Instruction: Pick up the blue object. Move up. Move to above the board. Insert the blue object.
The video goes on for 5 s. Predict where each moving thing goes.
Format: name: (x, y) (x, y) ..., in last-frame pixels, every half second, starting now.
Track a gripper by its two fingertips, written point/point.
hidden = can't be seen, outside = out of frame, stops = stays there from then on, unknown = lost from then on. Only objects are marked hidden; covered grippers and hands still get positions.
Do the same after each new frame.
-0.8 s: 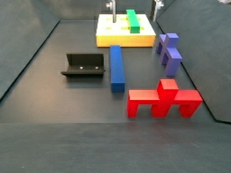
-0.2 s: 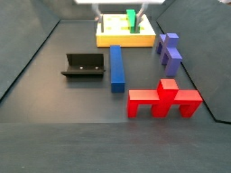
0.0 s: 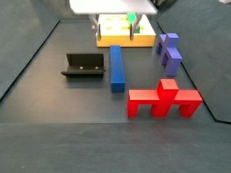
long blue bar: (117, 69) (117, 69) (117, 69) (117, 69) (119, 69) (121, 69) (122, 65) (122, 61) (122, 58) (125, 26) (128, 3)
gripper: (100, 38)/(129, 38) (101, 54)/(127, 55) (102, 61)/(127, 61) (104, 63)/(129, 63) (105, 63)/(129, 64) (113, 64)/(124, 64) (114, 63)/(126, 62) (114, 63)/(126, 63) (113, 54)/(125, 54) (113, 21)/(127, 21) outside

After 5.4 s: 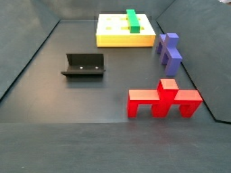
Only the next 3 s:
long blue bar: hidden hidden hidden hidden hidden (114, 11) (113, 17)
gripper: outside outside outside outside outside (108, 7)/(117, 8) (109, 17)/(118, 17)

